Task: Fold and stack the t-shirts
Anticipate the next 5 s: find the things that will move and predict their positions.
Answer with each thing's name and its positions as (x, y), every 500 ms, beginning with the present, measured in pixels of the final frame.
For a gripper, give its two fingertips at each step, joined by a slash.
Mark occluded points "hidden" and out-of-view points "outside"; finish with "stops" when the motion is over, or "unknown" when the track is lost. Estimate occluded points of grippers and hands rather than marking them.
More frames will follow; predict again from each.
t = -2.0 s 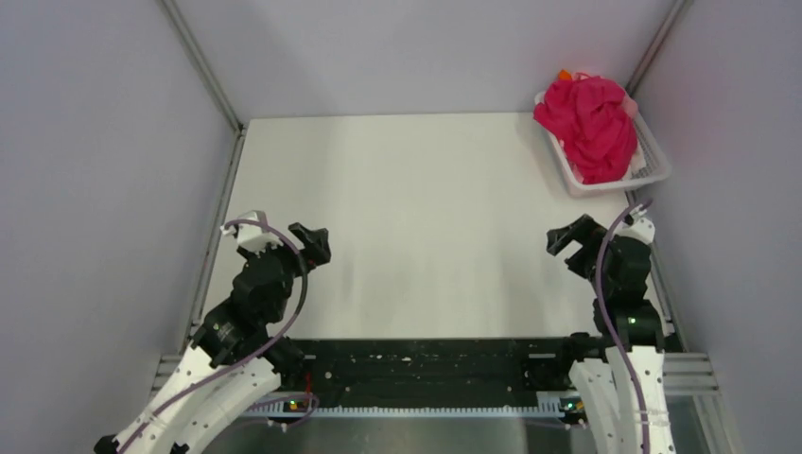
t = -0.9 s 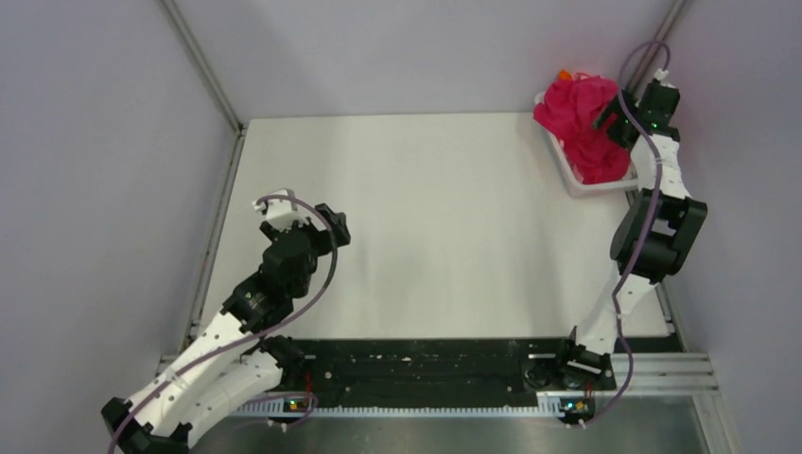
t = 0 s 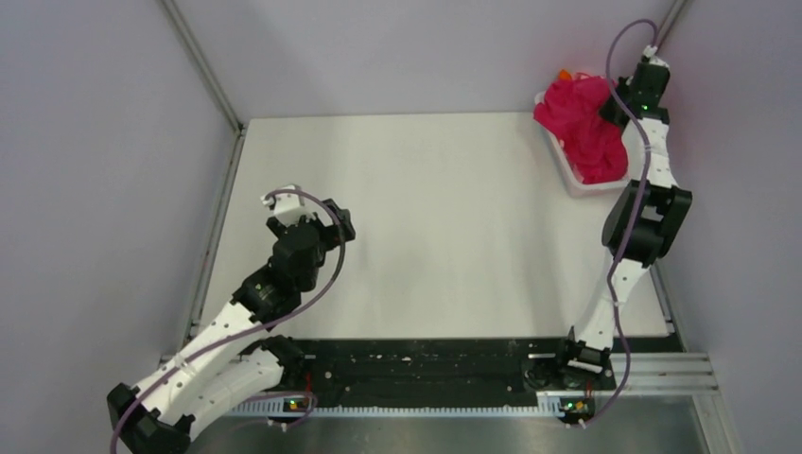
crimson t-shirt: (586, 125) (513, 124) (440, 146) (470, 236) (472, 245) (472, 245) (472, 245) (458, 236) (447, 194) (438, 207) (430, 202)
robot's left gripper: (310, 222)/(346, 211) (307, 224)/(341, 214) (284, 244)/(316, 229) (295, 253)/(328, 238) (372, 230)/(405, 223) (389, 220)/(409, 215) (411, 214)/(414, 213) (407, 200)/(407, 200) (318, 132)/(318, 132) (269, 68)/(269, 68) (313, 17)/(313, 17)
robot's right gripper: (602, 110)/(602, 110) outside (492, 45)/(492, 45) (515, 226)/(549, 237) (553, 242)/(584, 266) (552, 256)/(576, 282) (543, 258)/(562, 281) (540, 248)/(540, 248) (573, 145)/(573, 145) (584, 88)/(584, 88) (542, 9)/(542, 9)

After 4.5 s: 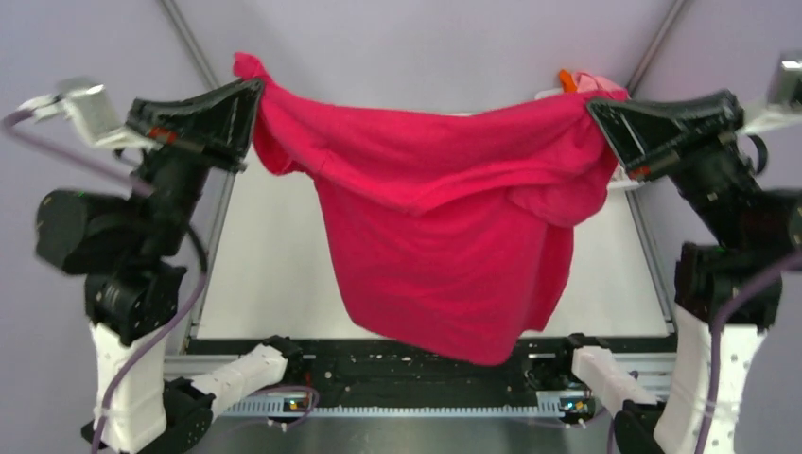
crimson t-shirt: (439, 207) (430, 202) (422, 198) (409, 226) (409, 226) (409, 226) (410, 223) (411, 220) (405, 219) (399, 226) (393, 233)
robot's left gripper: (263, 73)/(263, 73) (314, 16)/(314, 16) (306, 158)/(306, 158) (275, 238)/(308, 220) (331, 267)/(358, 252) (334, 275)/(360, 259) (323, 281)/(351, 264) (328, 267)/(354, 248) (331, 183)/(355, 165) (333, 181)/(360, 167) (301, 271)/(329, 251)
robot's right gripper: (588, 94)/(588, 94) (541, 11)/(541, 11) (494, 194)/(494, 194) (473, 252)/(504, 261) (492, 277)/(511, 283) (482, 269)/(482, 269) (489, 271)/(528, 281) (444, 224)/(476, 226) (394, 268)/(423, 262) (377, 272)/(406, 264) (449, 255)/(482, 257)

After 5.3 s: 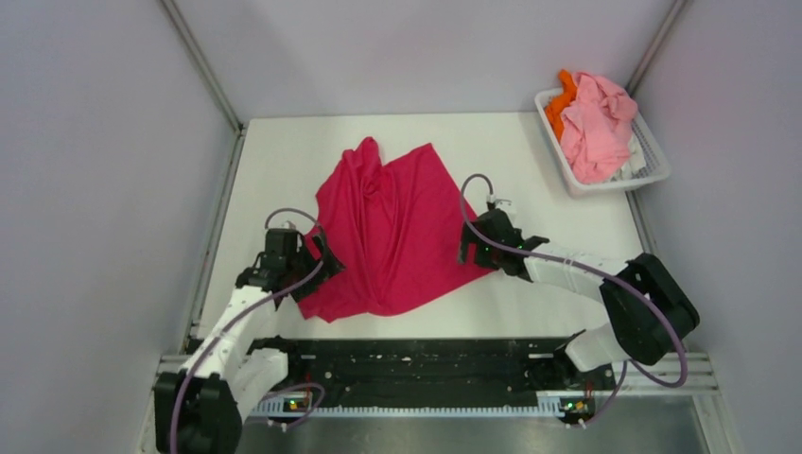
crimson t-shirt: (390, 237) (408, 217) (420, 211) (422, 211) (422, 211) (417, 219) (412, 228) (412, 228) (416, 220) stops
robot's left gripper: (317, 287)/(344, 268) (341, 249)/(365, 232) (332, 236)/(362, 222) (335, 289)/(352, 279) (353, 247)/(357, 245) (348, 281)/(348, 281) (317, 307)/(352, 291) (316, 290)/(348, 272) (331, 238)/(359, 223) (324, 221)/(355, 208) (299, 272)/(325, 258)
robot's right gripper: (462, 255)/(494, 260) (492, 232)/(519, 248) (514, 234)/(543, 253) (525, 235)/(553, 255) (526, 233)/(554, 253) (525, 240)/(554, 259) (520, 253)/(551, 271) (513, 253)/(540, 269) (513, 254)/(538, 268) (516, 253)/(542, 269) (509, 254)/(533, 268)

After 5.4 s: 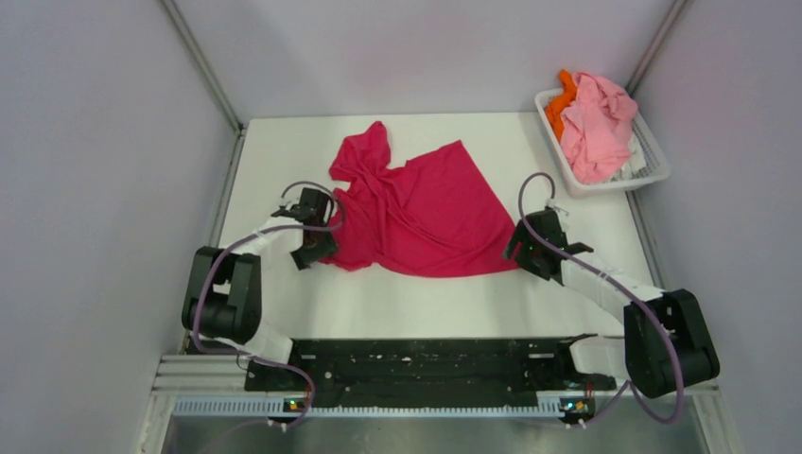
crimson t-shirt: (420, 213) (420, 213) (419, 214) (409, 206) (377, 209) (367, 265) (408, 271) (409, 251) (411, 247) (410, 244) (409, 230)
robot's left gripper: (309, 266)/(328, 256) (325, 251)/(325, 251) (323, 261)/(323, 261) (318, 248)/(318, 248) (201, 161)/(201, 161) (107, 184)/(107, 184) (289, 79)/(289, 79) (333, 143)/(362, 140) (334, 122)/(364, 112) (344, 197)/(371, 183) (342, 185)/(365, 167)
robot's right gripper: (507, 255)/(531, 267) (509, 258)/(532, 270) (509, 259)/(528, 268) (518, 247)/(518, 247) (578, 154)/(578, 154) (667, 161)/(667, 161) (569, 157)/(569, 157) (512, 175)/(537, 187) (506, 171)/(536, 185) (488, 210)/(517, 224) (479, 178)/(506, 190)

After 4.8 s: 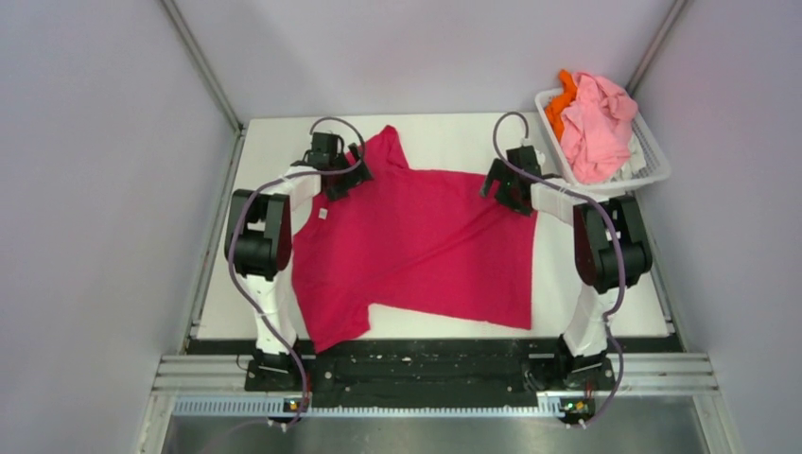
crimson t-shirt: (409, 241) (411, 216) (414, 211) (417, 212) (417, 212) (417, 212) (417, 212) (418, 216) (422, 223) (429, 220) (431, 210)
robot's left gripper: (347, 194)/(372, 178) (339, 168)/(359, 147) (341, 173)/(361, 153) (327, 232)/(356, 215) (324, 312)/(345, 299) (343, 304)/(345, 302) (351, 298)/(351, 298) (348, 314)/(348, 314) (350, 323)/(350, 323) (373, 287)/(373, 287) (368, 214)/(368, 214)
robot's right gripper: (483, 196)/(512, 209) (480, 163)/(507, 175) (489, 173)/(517, 184) (513, 206)/(542, 223) (513, 229)/(538, 248) (521, 246)/(544, 265) (516, 275)/(531, 286) (532, 278)/(532, 278) (542, 302)/(542, 302) (543, 297)/(543, 297) (545, 255)/(545, 255)

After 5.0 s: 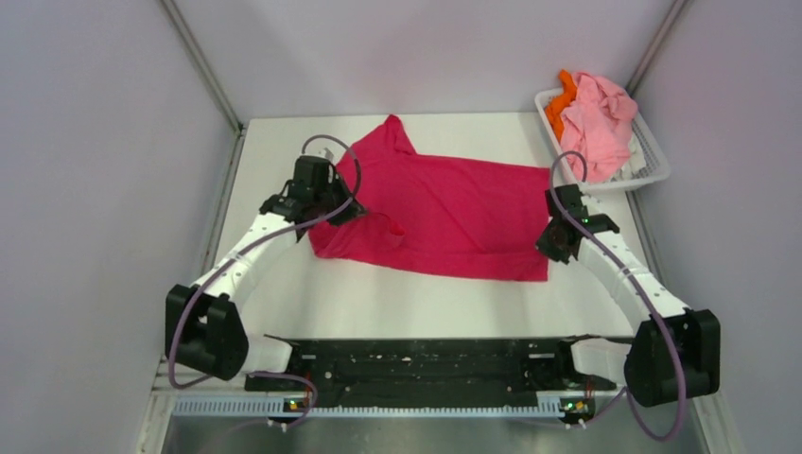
crimson t-shirt: (431, 209) (430, 204) (430, 202) (430, 202) (429, 204) (423, 230) (419, 247) stops
robot's left gripper: (365, 212)/(365, 212) (359, 187)/(359, 187) (353, 165)/(368, 157) (352, 202)/(379, 190) (352, 227)/(377, 212) (341, 275)/(366, 259) (329, 242)/(358, 225) (337, 147)/(367, 138) (355, 156)/(371, 154) (366, 158)/(366, 158) (368, 163)/(368, 163)
robot's right gripper: (546, 252)/(546, 252) (545, 232)/(545, 232) (540, 218)/(546, 221) (512, 218)/(540, 232) (486, 241)/(513, 251) (486, 273)/(516, 284) (493, 248)/(525, 260) (501, 221)/(532, 234) (506, 220)/(538, 232) (519, 200)/(548, 214) (522, 185)/(540, 193)

